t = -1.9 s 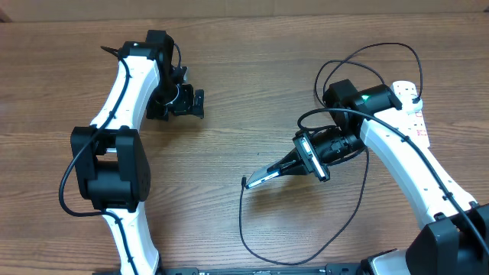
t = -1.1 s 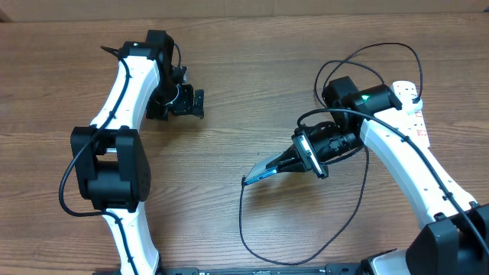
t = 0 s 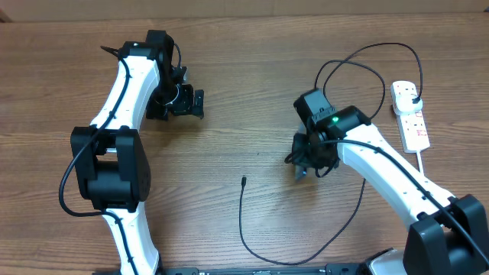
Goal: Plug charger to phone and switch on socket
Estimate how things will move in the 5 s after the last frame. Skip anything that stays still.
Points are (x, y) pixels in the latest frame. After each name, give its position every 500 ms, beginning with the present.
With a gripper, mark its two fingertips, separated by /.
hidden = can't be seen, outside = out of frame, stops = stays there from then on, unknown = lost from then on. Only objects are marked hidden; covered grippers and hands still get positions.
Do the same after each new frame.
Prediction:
Galaxy smartphone: (303, 154) (306, 164) (303, 160) (302, 158) (302, 154) stops
robot's right gripper: (304, 160)/(304, 160) (308, 172)/(308, 172) (306, 168)/(306, 168) (303, 165)/(305, 165) (300, 160)/(308, 161) (299, 156)/(306, 157) (298, 156)/(306, 157) (297, 154)/(306, 155) (295, 152)/(306, 154) (296, 148)/(307, 149) (297, 144)/(306, 145)

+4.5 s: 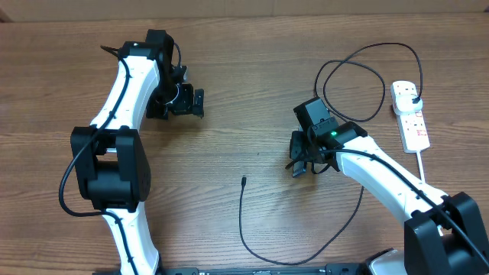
Galaxy smartphone: (301, 150) (300, 150) (299, 150) (299, 149) (299, 149) (298, 151) (284, 127) (273, 100) (265, 91) stops
robot's left gripper: (168, 118)/(202, 115) (168, 118)/(202, 115) (169, 118)/(202, 115) (168, 118)/(202, 115) (169, 116)/(202, 113) (205, 113)/(229, 108) (234, 87)/(237, 80) (254, 92)/(254, 87) (257, 85)/(257, 87) (267, 91)/(267, 93) (267, 93)/(267, 93)
robot's right gripper: (296, 148)/(307, 149) (297, 144)/(306, 145) (302, 144)/(303, 144) (302, 144)/(302, 144) (302, 145)/(302, 145) (300, 149)/(300, 149) (293, 126)/(293, 126) (283, 103)/(283, 103) (276, 92)/(276, 92) stops

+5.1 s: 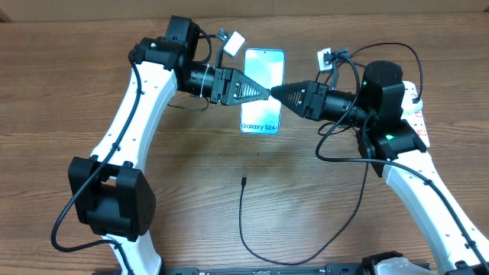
Galaxy smartphone: (263, 92) (256, 108) (256, 138) (277, 155) (298, 153) (302, 149) (300, 143) (298, 142) (294, 143) (247, 132) (219, 130)
robot's left gripper: (268, 94)/(268, 94) (260, 112)/(260, 112) (254, 140)/(254, 140) (285, 161)/(285, 161) (305, 153)/(305, 152) (310, 147)/(310, 147) (307, 143)/(307, 142) (303, 139)/(304, 138) (303, 138)/(303, 138) (240, 138)/(240, 138) (214, 127)/(214, 127)
robot's right gripper: (275, 90)/(280, 91) (289, 114)/(304, 121) (307, 141)/(338, 154) stops

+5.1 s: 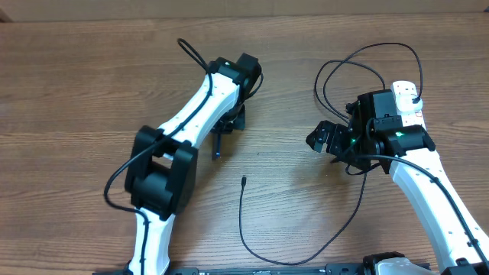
Galaxy smartphone: (219, 131) (228, 133) (230, 130) (231, 127) (231, 130) (231, 133) (242, 117) (244, 113) (247, 109) (249, 105) (234, 98)
robot's left gripper: (216, 130)/(216, 130) (227, 131)/(227, 131) (230, 130)/(230, 130) (232, 126)/(232, 126) (232, 129)/(232, 130) (232, 130)/(232, 130) (244, 116)/(245, 116) (254, 107)/(254, 107) (254, 107)/(254, 107) (253, 106)/(253, 106) (243, 100)/(243, 100)
robot's right gripper: (309, 140)/(341, 153) (309, 140)/(341, 153) (309, 140)/(341, 154) (309, 140)/(341, 153) (309, 140)/(341, 153) (309, 140)/(341, 153) (309, 140)/(341, 153) (309, 140)/(341, 153) (309, 140)/(341, 153) (308, 140)/(340, 153) (293, 144)/(318, 155)

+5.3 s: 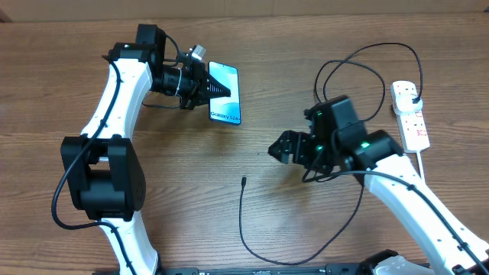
Galaxy smartphone: (225, 93) (225, 95) (225, 95) (219, 93) (209, 90) (201, 88) stops
robot's left gripper: (229, 93)/(229, 93) (230, 94)/(230, 94) (230, 95)/(230, 95) (230, 95)/(230, 95) (223, 92)/(224, 92) (200, 87)/(200, 87) (201, 89)/(201, 89) (200, 89)/(201, 89) (201, 90)/(201, 90) (201, 89)/(201, 89) (206, 90)/(206, 90)
robot's right gripper: (272, 151)/(299, 159) (257, 153)/(290, 158) (255, 152)/(289, 157) (255, 149)/(287, 154) (251, 152)/(283, 156) (244, 173)/(266, 174) (239, 196)/(256, 197) (236, 190)/(248, 192) (245, 193)/(248, 193) (248, 194)/(248, 194) (247, 196)/(247, 196)

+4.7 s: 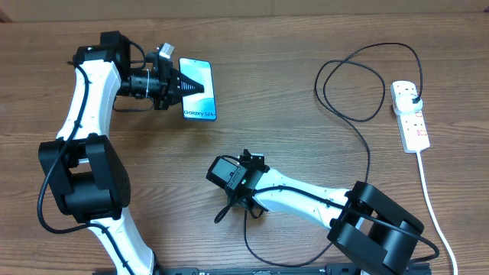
Galaxy smartphone: (198, 89) (201, 91) (204, 90) (208, 90) (216, 91) stops
black charger cable: (339, 144) (341, 143) (336, 141) (331, 138) (328, 136) (327, 134) stops
robot's left gripper: (203, 89)/(203, 89) (204, 89)/(204, 89) (202, 86)/(202, 86) (214, 88)/(214, 88) (221, 91)/(221, 90) (221, 88)/(221, 87) (221, 88)/(221, 88) (221, 88)/(221, 87) (221, 86)/(221, 86) (221, 87)/(221, 87) (221, 91)/(221, 91)
robot's right gripper: (249, 197)/(249, 197) (246, 189)/(246, 189) (238, 189)/(238, 189) (221, 177)/(221, 177) (215, 164)/(215, 164) (219, 155)/(219, 155) (218, 151)/(218, 151) (219, 148)/(219, 148) (218, 145)/(218, 145) stops

